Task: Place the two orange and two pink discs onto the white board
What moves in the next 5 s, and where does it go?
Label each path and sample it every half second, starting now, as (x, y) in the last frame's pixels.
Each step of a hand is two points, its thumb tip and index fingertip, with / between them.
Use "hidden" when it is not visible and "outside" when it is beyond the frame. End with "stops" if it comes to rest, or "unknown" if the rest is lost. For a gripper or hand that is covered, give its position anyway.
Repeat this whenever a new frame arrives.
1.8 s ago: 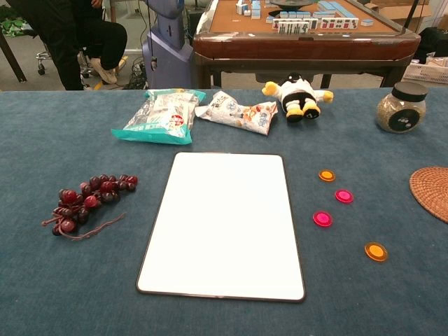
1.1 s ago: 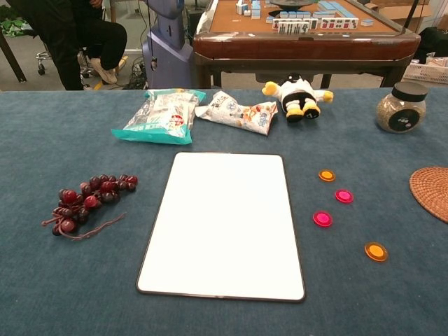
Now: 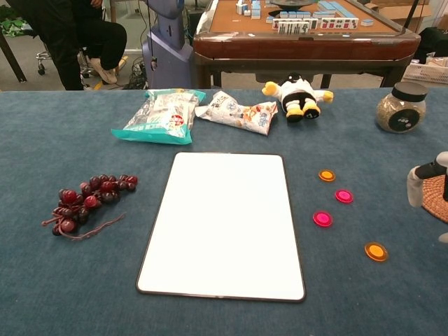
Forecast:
orange disc: (376, 251) (376, 251) (376, 251) (376, 251) (376, 251) (365, 243) (329, 236) (289, 245) (275, 255) stops
silver robot hand: (441, 239)/(417, 204) (419, 258)/(393, 225) (401, 266)/(376, 235) (391, 267)/(368, 237) (384, 263)/(365, 239) (374, 255)/(356, 232) (338, 248)/(320, 226) (300, 254)/(279, 230) (290, 245)/(267, 218) (310, 195)/(291, 168) (332, 160)/(317, 136)

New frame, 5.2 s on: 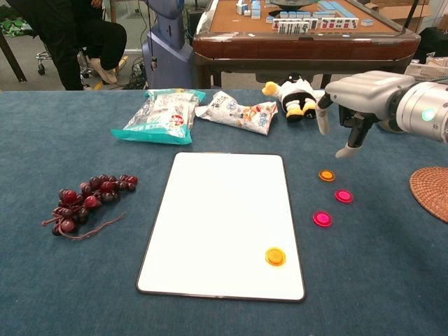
orange disc: (327, 175) (327, 175) (327, 175) (327, 175) (327, 175) (327, 175) (328, 178) (316, 175) (287, 189) (258, 218) (237, 238)
silver robot hand: (338, 155)/(325, 132) (336, 166)/(325, 145) (337, 178)/(325, 157) (336, 183)/(325, 163) (335, 185)/(326, 166) (334, 185)/(325, 167) (334, 185)/(326, 170) (323, 183)/(314, 168) (294, 198)/(284, 181) (268, 229)/(254, 208) (247, 247)/(232, 225)

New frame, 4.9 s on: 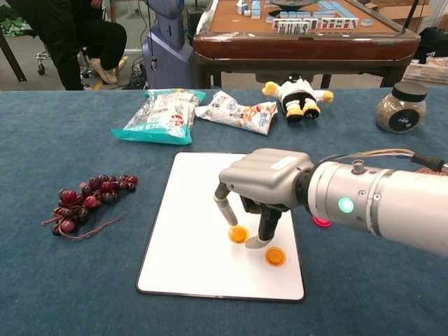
orange disc: (239, 234) (230, 254) stops
pink disc: (323, 218) hidden (323, 218) (323, 218) (323, 218) (323, 218) (323, 218) (321, 217) (321, 216) (302, 198) (271, 182)
silver robot hand: (249, 244)/(234, 223) (243, 258)/(224, 233) (260, 234)/(237, 206) (308, 199)/(289, 173) (329, 210)/(310, 186) (335, 222)/(316, 199) (337, 228)/(319, 206) (331, 226)/(315, 207) (326, 225)/(313, 208) (307, 208)/(294, 190) (276, 191)/(265, 174)

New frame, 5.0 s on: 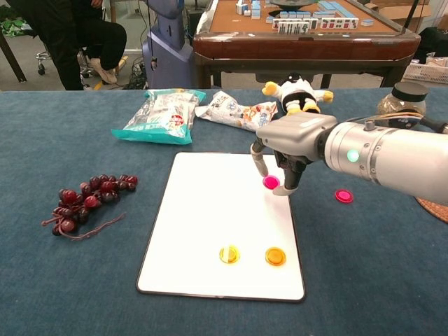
pink disc: (271, 182) (266, 191) (264, 195) stops
pink disc: (344, 196) (344, 196) (344, 196) (344, 196) (344, 196) (344, 196) (344, 196) (341, 196) (325, 187) (279, 180) (242, 183)
silver robot hand: (276, 191)/(265, 174) (273, 192)/(256, 169) (307, 186)/(289, 162) (343, 189)/(326, 166) (356, 200)/(338, 177) (354, 204)/(339, 185) (352, 205)/(339, 187) (348, 203)/(336, 187) (331, 196)/(320, 178) (284, 189)/(275, 172) (247, 191)/(238, 174)

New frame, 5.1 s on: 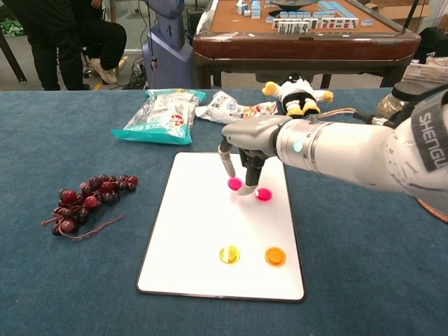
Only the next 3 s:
pink disc: (235, 183) (227, 186) (227, 196) stops
silver robot hand: (240, 192)/(232, 175) (234, 192)/(222, 173) (250, 186)/(230, 158) (330, 156)/(311, 127) (442, 133)/(422, 97) outside outside

